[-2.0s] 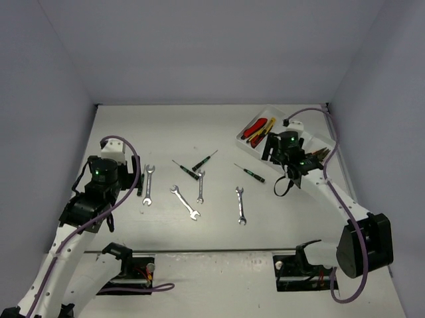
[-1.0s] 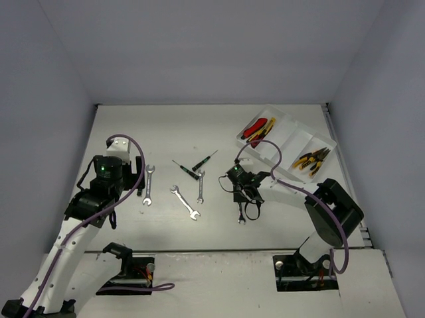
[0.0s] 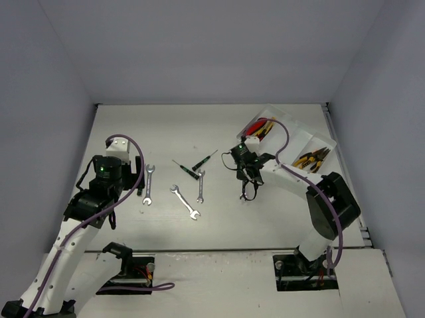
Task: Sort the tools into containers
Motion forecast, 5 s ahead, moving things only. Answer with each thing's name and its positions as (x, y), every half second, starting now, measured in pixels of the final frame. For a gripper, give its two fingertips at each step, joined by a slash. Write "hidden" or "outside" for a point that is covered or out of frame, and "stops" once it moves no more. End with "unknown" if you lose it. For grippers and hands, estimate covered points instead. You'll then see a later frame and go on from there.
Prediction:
silver wrench: (245, 183) (284, 149) (294, 152) stops
small silver wrench: (201, 186) (201, 186) (201, 186) (201, 186) (201, 186) (200, 185) (214, 199) (223, 207) (225, 203) (258, 173) (294, 143)
robot's right gripper: (245, 175)/(246, 175) (289, 140)/(290, 140) (293, 145)/(299, 148) (244, 138)/(256, 140) (198, 187)/(208, 185) (199, 184)/(202, 184) (216, 195)/(217, 195) (223, 205)/(226, 205) (222, 204)/(223, 204) (260, 166)/(260, 166) (297, 139)/(298, 139)

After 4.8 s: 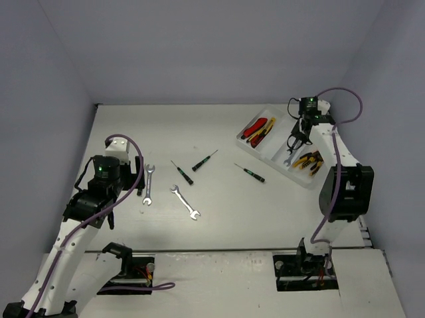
small silver wrench: (297, 140) (289, 147) (286, 150) stops
large silver wrench: (185, 202) (185, 202) (185, 202) (184, 202) (183, 201) (193, 201) (210, 205) (217, 208) (222, 202) (255, 174) (293, 149)
robot's left gripper: (117, 171)/(140, 172) (117, 172)/(140, 172) (114, 171)/(138, 171) (99, 173)/(124, 169) (100, 173)/(125, 170) (100, 173)/(125, 170) (103, 173)/(128, 170) (105, 173)/(129, 170) (105, 172)/(130, 170) (105, 172)/(130, 170) (111, 172)/(135, 171)
robot's right gripper: (297, 138)/(298, 138) (286, 144)/(296, 148) (214, 170)/(222, 167) (182, 208)/(189, 202) (180, 206)/(186, 201) (187, 199)/(188, 199) (216, 208)/(217, 207) (218, 209)/(221, 207) (219, 208)/(220, 207) (252, 166)/(253, 166) (295, 147)/(297, 147)

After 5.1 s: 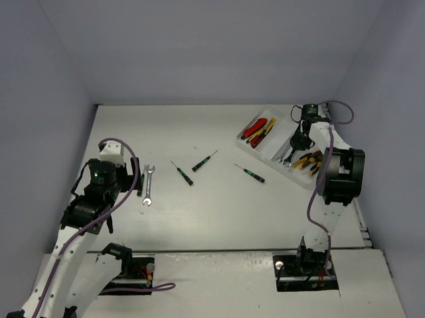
large silver wrench: (149, 185) (149, 185) (149, 185) (149, 185) (149, 185) (152, 185) (164, 179) (186, 171) (197, 174) (197, 174) (207, 168)
black and green screwdriver: (141, 180) (141, 180) (141, 180) (141, 180) (137, 180) (133, 179) (131, 179) hidden hidden hidden hidden
robot's left gripper: (114, 172)/(137, 172) (126, 175)/(148, 176) (145, 181)/(157, 182) (143, 184)/(152, 185) (145, 183)/(152, 183) (150, 182)/(150, 183) (165, 175)/(166, 175) (188, 169)/(188, 169) (196, 172)/(197, 172) stops
robot's right gripper: (294, 148)/(295, 148) (290, 141)/(296, 145) (278, 152)/(292, 156) (277, 157)/(291, 161) (275, 159)/(289, 162) (275, 159)/(290, 162) (261, 161)/(274, 163) (225, 165)/(237, 165) (204, 163)/(216, 162) (196, 160)/(207, 159) (195, 160)/(196, 160)

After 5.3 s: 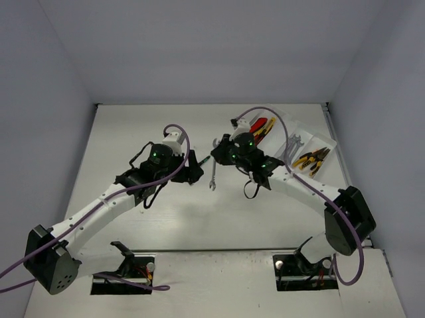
large silver wrench: (214, 164) (292, 144) (294, 148) stops
black and green screwdriver: hidden (250, 173) (250, 173) (250, 173) (250, 172) (247, 169) (246, 162) (265, 148) hidden (273, 142) (273, 142)
robot's left gripper: (188, 170)/(202, 172) (138, 151)/(161, 149) (123, 158)/(148, 157) (125, 158)/(150, 158) (127, 158)/(152, 159) (129, 159)/(153, 160) (130, 159)/(154, 161) (129, 159)/(154, 161) (130, 160)/(154, 161) (129, 160)/(153, 161) (123, 159)/(148, 159)
robot's right gripper: (214, 152)/(214, 152) (301, 129)/(302, 129) (291, 137)/(296, 142) (268, 134)/(277, 135) (248, 178)/(258, 176) (248, 179)/(250, 178) (243, 156)/(244, 155) (268, 142)/(270, 143) (265, 137)/(274, 142) (202, 159)/(212, 156) (183, 181)/(191, 175)

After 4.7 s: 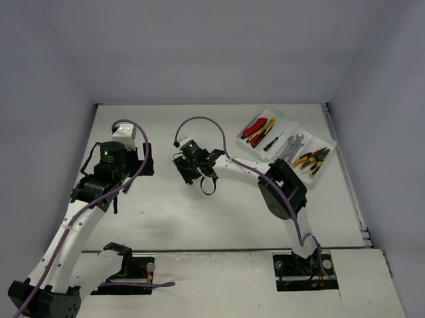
black and green screwdriver: (183, 173) (181, 172) hidden (273, 138) (277, 143) stops
black and green screwdriver: hidden hidden hidden (205, 161) (205, 161) (205, 161) (205, 161) (204, 161) hidden hidden (276, 141)
robot's right gripper: (188, 176)/(197, 171) (183, 180)/(186, 177) (188, 162)/(190, 161) (264, 132)/(266, 133) (269, 139)/(276, 143) (237, 141)/(247, 144) (202, 153)/(211, 156) (199, 161)/(205, 162) (209, 168)/(211, 168) (257, 135)/(259, 136) (274, 133)/(277, 135)

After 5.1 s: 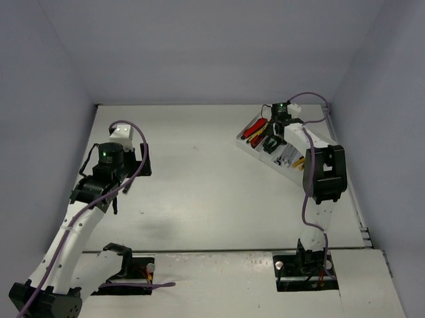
black and green screwdriver: (131, 179) (131, 179) (131, 179) (131, 179) (157, 173) (201, 164) (226, 158) (235, 154) (245, 150) (272, 137) (271, 138)
robot's left gripper: (124, 161)/(148, 161) (123, 165)/(147, 169) (121, 174)/(139, 176) (129, 176)/(135, 177) (150, 176)/(150, 176) (211, 159)/(211, 159) (228, 152)/(228, 152) (235, 153)/(236, 153) (211, 154)/(227, 154) (143, 143)/(169, 145) (118, 163)/(146, 165)
robot's right gripper: (271, 134)/(278, 138) (275, 133)/(286, 138) (267, 158)/(278, 160) (264, 157)/(274, 159) (258, 158)/(268, 159) (233, 166)/(243, 163) (225, 171)/(234, 167) (232, 167)/(234, 166) (239, 163)/(241, 163) (266, 135)/(268, 136) (268, 138)/(277, 143)

